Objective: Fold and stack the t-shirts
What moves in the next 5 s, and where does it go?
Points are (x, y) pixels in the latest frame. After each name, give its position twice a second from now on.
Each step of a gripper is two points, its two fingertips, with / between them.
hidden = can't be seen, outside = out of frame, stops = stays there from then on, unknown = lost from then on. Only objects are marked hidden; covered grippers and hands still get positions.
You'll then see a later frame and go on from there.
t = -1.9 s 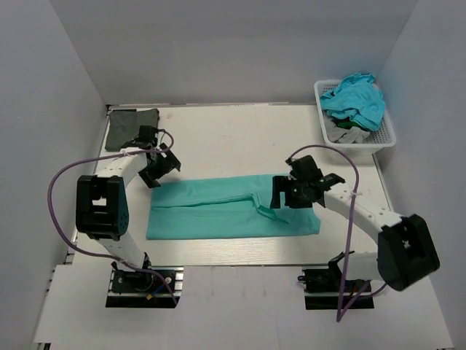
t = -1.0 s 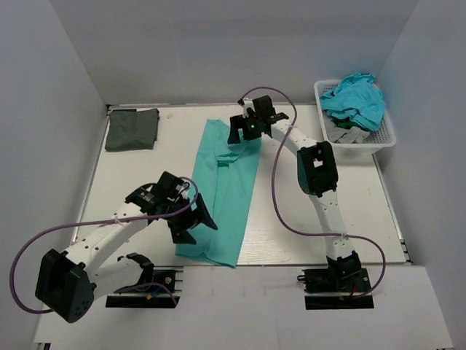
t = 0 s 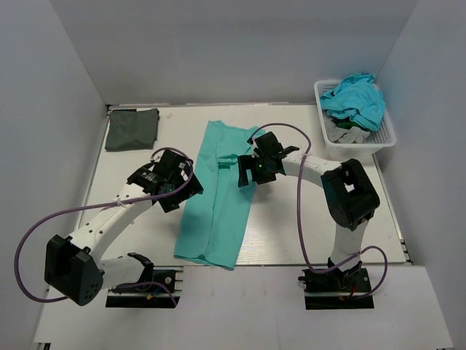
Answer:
teal t-shirt: (222, 192) (222, 192) (222, 192) (231, 177) (237, 168) (238, 167) (238, 167) (238, 167) (238, 167) (238, 167) (238, 161)
robot's left gripper: (180, 205)/(201, 192) (179, 203)/(200, 190) (178, 203)/(199, 190) (179, 203)/(201, 192) (195, 221)/(217, 215) (206, 232)/(218, 229) (217, 233)/(219, 233) (216, 230)/(216, 230) (201, 227)/(221, 224) (210, 226)/(216, 224) (214, 217)/(214, 217)
robot's right gripper: (239, 185)/(257, 182) (239, 174)/(258, 171) (233, 171)/(252, 169) (235, 156)/(254, 154) (245, 150)/(263, 146) (257, 213)/(276, 213) (258, 232)/(272, 233) (262, 229)/(262, 229) (261, 228)/(261, 228) (261, 228)/(261, 228) (260, 219)/(260, 219)

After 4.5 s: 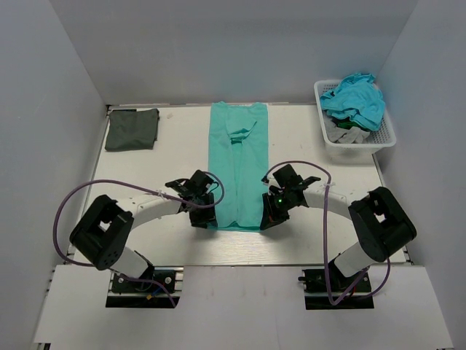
teal t-shirt: (238, 167) (238, 162) (238, 145) (238, 141) (238, 140) (238, 140) (238, 140) (238, 140) (239, 155) (244, 179) (244, 187)
robot's left gripper: (208, 227)/(217, 225) (214, 220)/(214, 220) (217, 165)/(217, 165) (220, 139)/(220, 139) (215, 138)/(216, 137) (192, 130)/(210, 120) (196, 171)/(216, 164) (209, 175)/(218, 173) (214, 178)/(214, 178) (208, 203)/(208, 203) (211, 180)/(211, 180)
robot's right gripper: (261, 228)/(261, 228) (261, 222)/(261, 222) (258, 162)/(258, 162) (260, 139)/(260, 139) (262, 138)/(262, 138) (253, 127)/(270, 130) (262, 168)/(280, 172) (261, 168)/(272, 172) (264, 175)/(264, 175) (275, 197)/(275, 197) (277, 192)/(277, 192)

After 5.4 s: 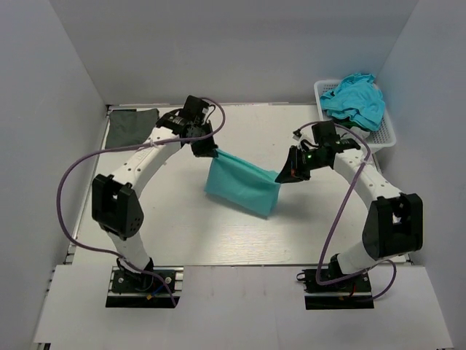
teal t-shirt: (242, 182) (245, 178) (245, 176) (244, 179) (241, 182) (241, 182) (239, 182) (239, 182) (240, 182) (240, 180) (227, 167)
robot's left gripper: (216, 155)/(216, 155) (218, 149)/(231, 144) (215, 144)/(235, 137) (219, 181)/(238, 175) (213, 183)/(234, 178) (216, 165)/(236, 161) (216, 163)/(236, 158) (205, 156)/(227, 152) (200, 185)/(221, 183) (219, 184)/(219, 184) (207, 167)/(207, 167)
robot's right gripper: (276, 181)/(276, 181) (274, 166)/(285, 173) (271, 149)/(285, 156) (258, 155)/(271, 164) (258, 154)/(271, 162) (254, 167)/(267, 171) (255, 198)/(264, 205) (260, 188)/(271, 189) (265, 190)/(277, 189) (267, 193)/(281, 192) (270, 191)/(286, 190)

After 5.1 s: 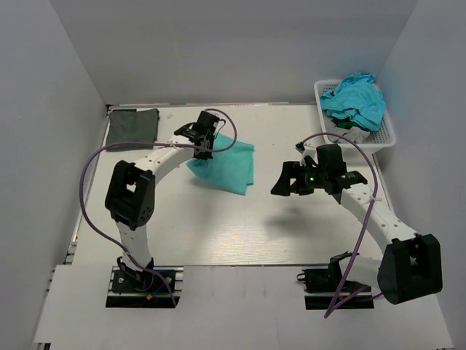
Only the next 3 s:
teal t-shirt: (224, 164) (184, 131) (150, 107) (145, 115) (137, 120) (134, 125) (134, 126)
robot's left gripper: (202, 156)/(202, 156) (171, 122)/(171, 122) (137, 92)/(137, 92) (131, 105)/(131, 105) (110, 110)/(110, 110) (93, 124)/(115, 121) (111, 115)/(133, 108)
robot's right gripper: (271, 191)/(287, 189) (272, 186)/(288, 186) (269, 180)/(285, 181) (268, 176)/(285, 177) (267, 172)/(283, 174) stops

